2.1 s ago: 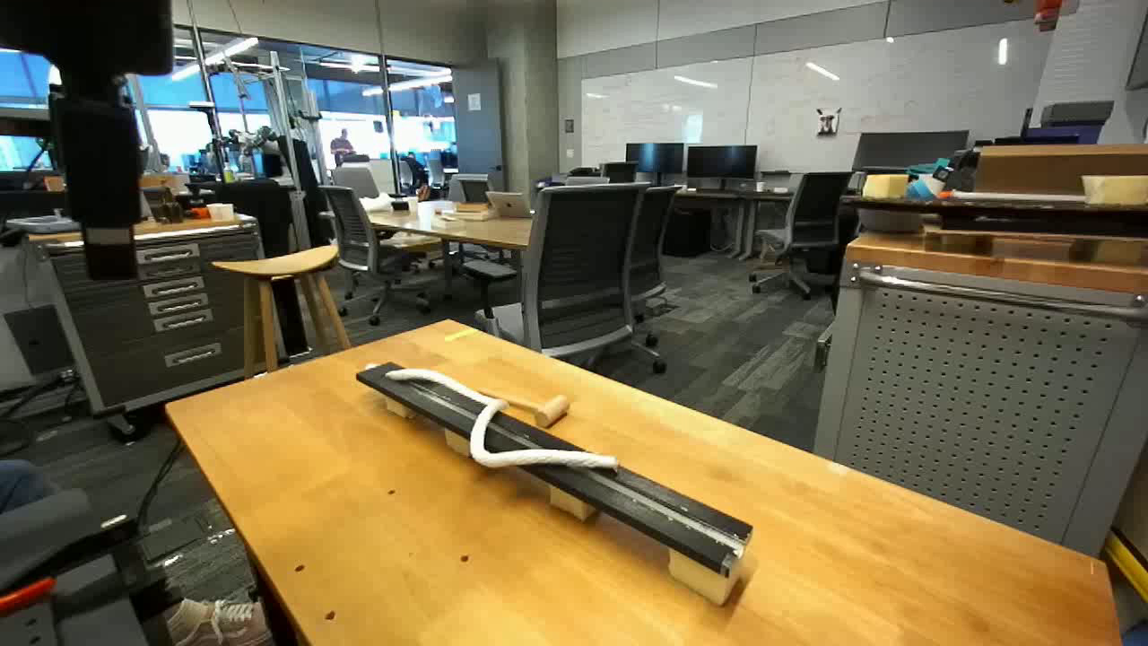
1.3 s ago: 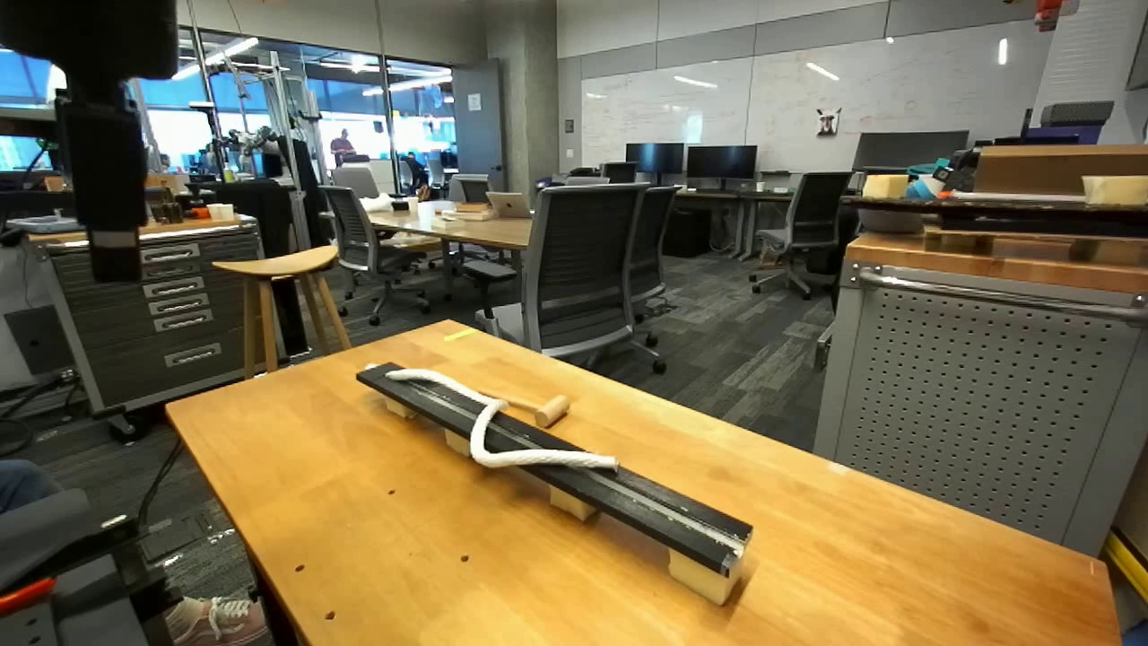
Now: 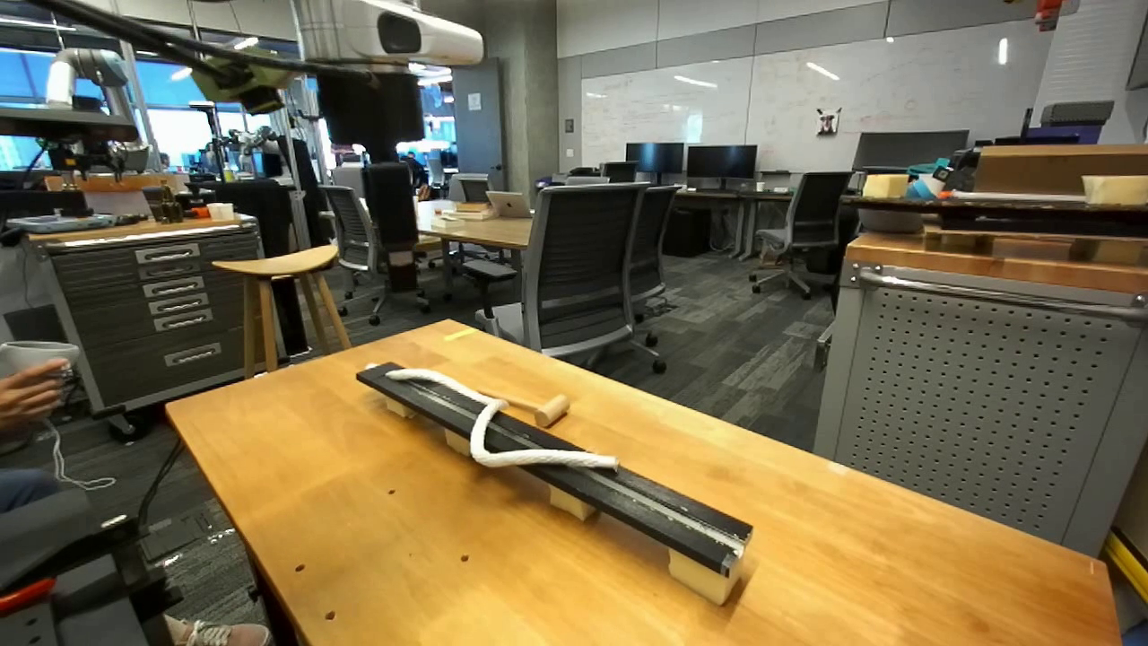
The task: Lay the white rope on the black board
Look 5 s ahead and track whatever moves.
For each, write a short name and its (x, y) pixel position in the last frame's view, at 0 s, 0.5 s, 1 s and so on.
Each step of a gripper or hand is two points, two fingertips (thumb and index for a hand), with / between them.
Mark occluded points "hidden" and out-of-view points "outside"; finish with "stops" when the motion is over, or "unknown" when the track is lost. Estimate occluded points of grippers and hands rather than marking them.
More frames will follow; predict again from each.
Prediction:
white VR controller: (34, 373) (37, 363) hidden (6, 361) (37, 385) (62, 395) (65, 403) (68, 410) stops
human hand: (65, 361)/(63, 380) (75, 349)/(71, 369) outside (20, 345)/(24, 362) (66, 371)/(68, 390) (87, 386)/(88, 406) (92, 397)/(90, 416) (97, 408)/(92, 427) stops
gripper: (405, 290)/(393, 264) (498, 315)/(485, 292) (513, 317)/(498, 294) (508, 334)/(502, 308) (533, 393)/(533, 362) (567, 416)/(567, 385) (577, 441)/(582, 407) (578, 450)/(588, 413) (573, 458)/(583, 420) (563, 471)/(571, 434) (567, 468)/(570, 452)

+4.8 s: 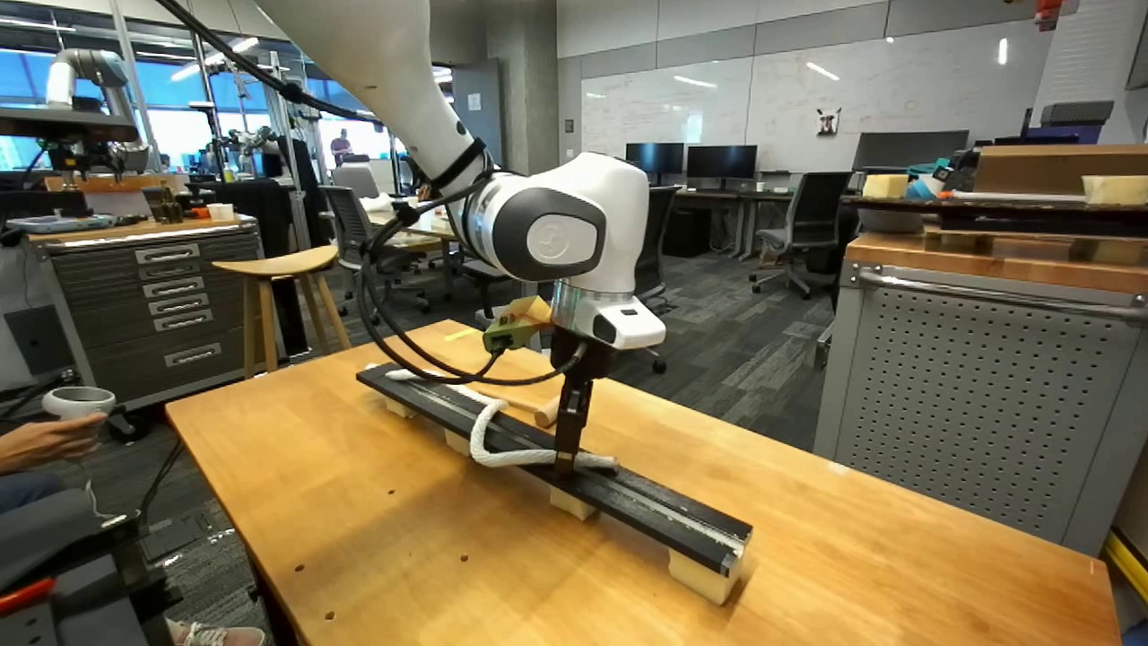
white rope: (491, 427) (495, 425) (506, 428) (518, 432) (532, 434) (546, 437) (551, 443) (549, 452) (548, 455) (552, 450) (555, 445)
white VR controller: (72, 418) (68, 413) (67, 417) (64, 423) (57, 433) (50, 442) (58, 453) (79, 464) (94, 470) (99, 470) (104, 470)
human hand: (104, 416)/(99, 432) (97, 413)/(95, 429) (91, 420)/(91, 437) (82, 429)/(85, 447) (72, 441)/(75, 457) (61, 452)/(65, 467) (65, 464)/(71, 477) (83, 476)/(89, 487) (97, 482)/(104, 493) (106, 480)/(112, 493) (114, 478)/(120, 493)
gripper: (563, 473)/(568, 448) (572, 459)/(573, 455) (584, 463)/(585, 458) (612, 465)/(613, 460) (644, 469)/(646, 464) (671, 480)/(674, 475) (666, 484)/(669, 479) (659, 505)/(663, 499) (661, 523)/(666, 517) (670, 518)/(675, 513) (677, 516)/(682, 511)

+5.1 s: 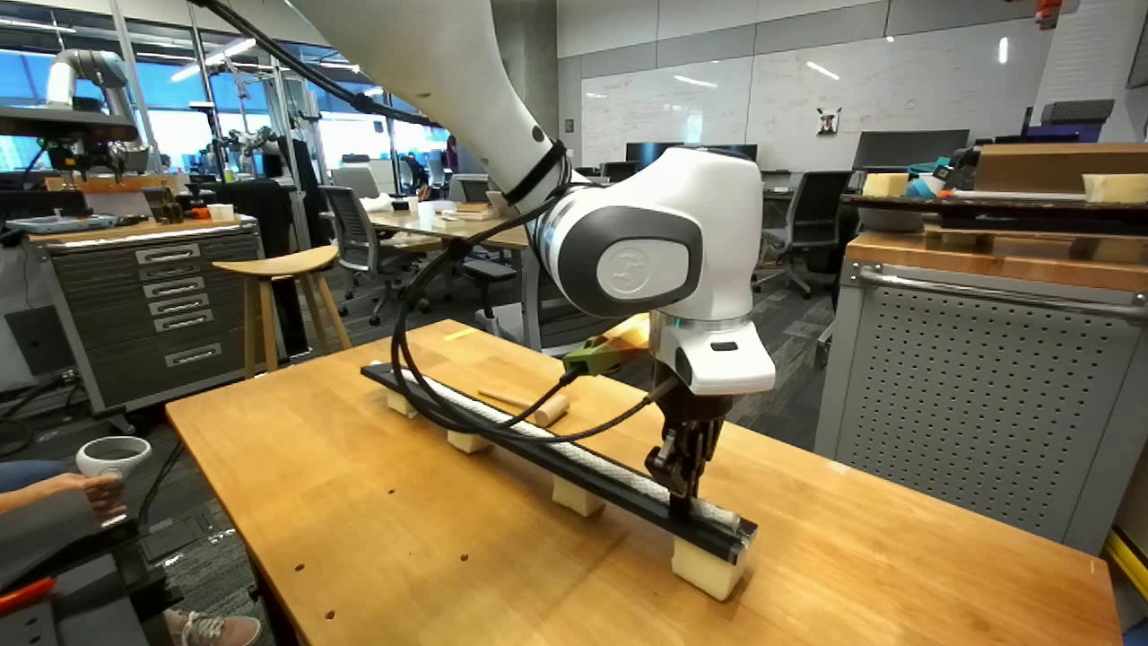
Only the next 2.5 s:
white VR controller: (106, 470) (67, 469) (55, 461) (59, 456) hidden hidden
human hand: (117, 477)/(122, 493) (76, 479)/(78, 494) (64, 472)/(65, 486) (63, 451)/(62, 465) (43, 403)/(39, 416) (24, 356)/(16, 367)
gripper: (681, 511)/(685, 505) (684, 507)/(688, 502) (677, 518)/(682, 512) (679, 529)/(696, 503) (675, 487)/(702, 437) (638, 386)/(643, 347)

